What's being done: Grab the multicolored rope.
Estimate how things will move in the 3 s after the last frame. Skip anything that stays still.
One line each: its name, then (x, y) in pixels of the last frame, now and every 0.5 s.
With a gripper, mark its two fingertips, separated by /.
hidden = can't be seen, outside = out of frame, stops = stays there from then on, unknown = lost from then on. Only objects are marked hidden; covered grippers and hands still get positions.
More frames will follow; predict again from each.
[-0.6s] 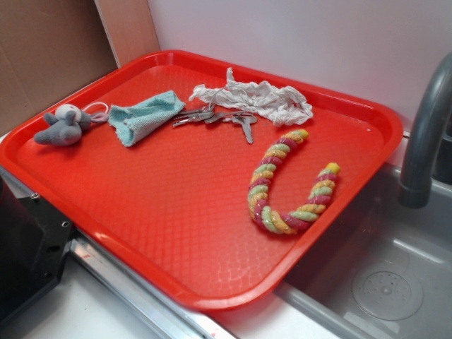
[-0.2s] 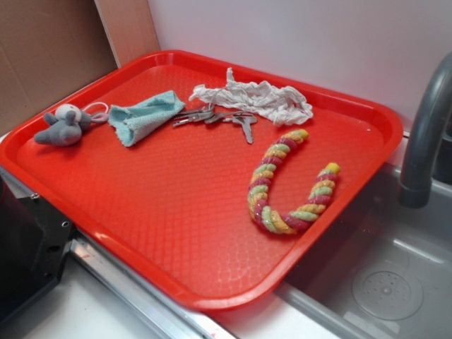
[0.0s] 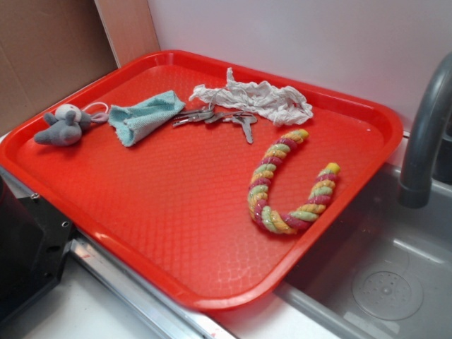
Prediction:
multicolored rope: (287, 189) (287, 189) (287, 189) (287, 189) (289, 188) (281, 186) (265, 183)
robot's right gripper: outside (56, 15)/(126, 1) (160, 85)/(231, 70) (216, 154)/(283, 145) (237, 182)/(301, 176) (259, 188)/(296, 183) (249, 186)/(276, 185)

